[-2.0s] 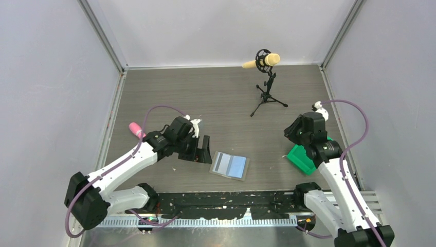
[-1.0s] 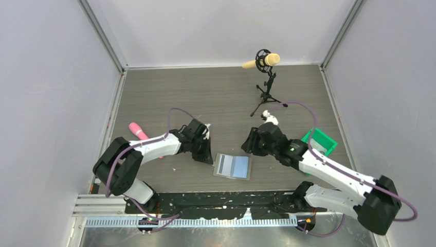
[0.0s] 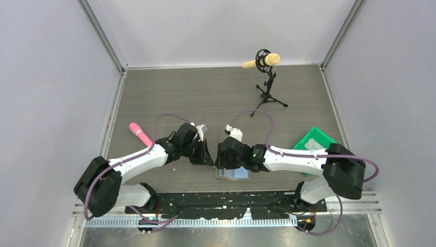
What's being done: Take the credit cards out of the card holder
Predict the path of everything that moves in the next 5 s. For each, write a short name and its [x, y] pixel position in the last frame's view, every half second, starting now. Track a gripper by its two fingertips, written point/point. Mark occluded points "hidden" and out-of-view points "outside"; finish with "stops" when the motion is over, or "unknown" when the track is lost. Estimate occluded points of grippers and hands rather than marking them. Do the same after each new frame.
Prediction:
robot's left gripper: [212, 164]/[213, 164] [212, 163]/[213, 163] [212, 163]/[212, 163] [212, 163]/[212, 163] [212, 163]/[212, 163] [212, 163]/[212, 163] [211, 163]/[212, 163] [211, 163]/[212, 163] [210, 164]/[211, 164] [202, 163]/[209, 162] [220, 162]/[224, 162]
robot's right gripper: [216, 164]/[224, 164] [220, 165]/[228, 164] [225, 166]/[231, 166] [218, 165]/[229, 165] [221, 167]/[228, 167] [225, 165]/[233, 165] [230, 165]/[238, 165] [232, 166]/[243, 165] [235, 165]/[239, 165] [232, 164]/[236, 164] [238, 162]/[243, 162]

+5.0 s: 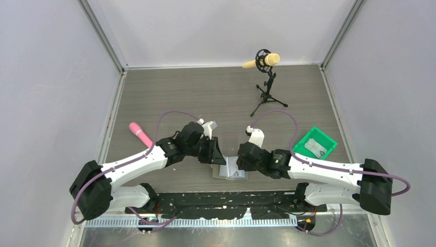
white credit card: [236, 168] [236, 168] [236, 168] [236, 168] [235, 168] [234, 168] [231, 167] [222, 158] [221, 150] [222, 147] [226, 145]
robot's left gripper: [222, 162]/[225, 162] [230, 162]/[233, 162] [226, 164]/[230, 164] [225, 165]/[229, 165] [227, 164]/[231, 164] [228, 164]/[229, 164] [224, 163]/[224, 163] [216, 155]/[216, 155] [217, 148]/[217, 148] [217, 146]/[217, 146] [209, 143]/[215, 143]
robot's right gripper: [237, 162]/[243, 162] [238, 160]/[242, 161] [239, 162]/[243, 162] [238, 163]/[241, 164] [237, 163]/[240, 164] [237, 163]/[240, 164] [238, 163]/[241, 163] [239, 159]/[243, 159] [228, 154]/[233, 154] [225, 153]/[227, 153] [233, 151]/[233, 151]

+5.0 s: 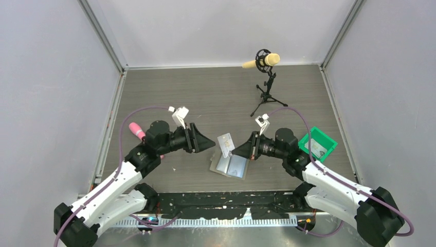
white credit card: [226, 145] [225, 156] [224, 159] [227, 154] [230, 148] [237, 137] [261, 124] [300, 122] [314, 140] [314, 144] [313, 145]
robot's left gripper: [209, 142]/[215, 143] [212, 146]/[219, 149] [215, 149]/[220, 152] [222, 148]/[222, 148] [225, 140]/[225, 140] [223, 137]/[224, 137] [213, 145]/[225, 144] [200, 156]/[213, 161] [197, 162]/[210, 169] stops
robot's right gripper: [232, 152]/[232, 152] [232, 161]/[232, 161] [232, 164]/[232, 163] [232, 159]/[233, 158] [235, 152]/[238, 152] [239, 147]/[240, 147] [264, 121]/[264, 121] [304, 122]/[305, 122] [319, 139]/[320, 139] [317, 142]/[317, 142] [315, 139]/[316, 139]

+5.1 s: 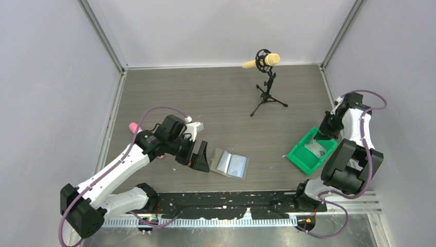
robot's left gripper: [195, 164]/[209, 170] [194, 163]/[209, 169] [193, 163]/[208, 168] [191, 162]/[207, 167] [194, 160]/[209, 165] [202, 157]/[216, 159] [211, 158]/[221, 157] [211, 162]/[216, 162] [212, 166]/[212, 166] [214, 168]/[214, 168] [214, 170]/[214, 170]
robot's right gripper: [315, 138]/[316, 138] [315, 137]/[317, 138] [321, 136]/[324, 137] [327, 129]/[330, 132] [293, 121]/[298, 123] [246, 147]/[252, 148] [233, 162]/[239, 163] [236, 161]/[243, 164] stops

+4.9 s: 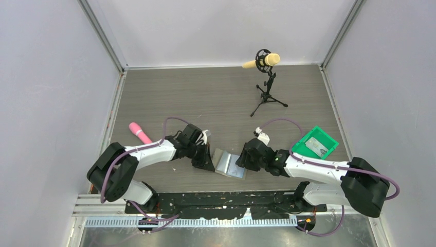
robot's left gripper: [214, 170]/[214, 170] [215, 171]/[215, 171] [215, 172]/[215, 172] [218, 175]/[218, 175] [210, 169]/[218, 168] [203, 165]/[211, 165] [212, 166]/[213, 166] [213, 167]/[213, 167] [209, 169]/[212, 169] [201, 164]/[205, 163] [207, 159]/[211, 158]
robot's right gripper: [237, 163]/[243, 165] [233, 161]/[239, 163] [228, 159]/[233, 161] [236, 162]/[243, 164] [235, 162]/[242, 164] [234, 162]/[241, 164] [233, 161]/[239, 163] [228, 159]/[234, 161] [216, 159]/[221, 160] [213, 159]/[218, 160] [219, 157]/[221, 157]

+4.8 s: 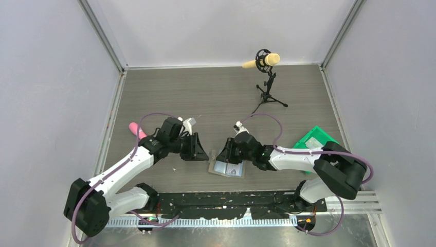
white credit card: [233, 166] [233, 166] [233, 166] [233, 166] [232, 166] [232, 166] [232, 165] [229, 164] [223, 162] [220, 155] [222, 151]
robot's left gripper: [204, 159]/[208, 158] [214, 158]/[218, 158] [225, 160]/[229, 160] [226, 162]/[230, 162] [223, 165]/[228, 165] [225, 165]/[229, 165] [227, 165]/[228, 165] [223, 164]/[223, 164] [218, 161]/[218, 161] [216, 155]/[217, 155] [220, 152]/[220, 152]
robot's right gripper: [217, 159]/[220, 159] [222, 157]/[227, 157] [234, 159]/[237, 160] [239, 162]/[243, 163] [238, 164]/[241, 164] [239, 164]/[240, 164] [239, 163]/[240, 163] [239, 163]/[240, 163] [240, 163]/[242, 163] [234, 154]/[238, 154] [226, 153]/[229, 154]

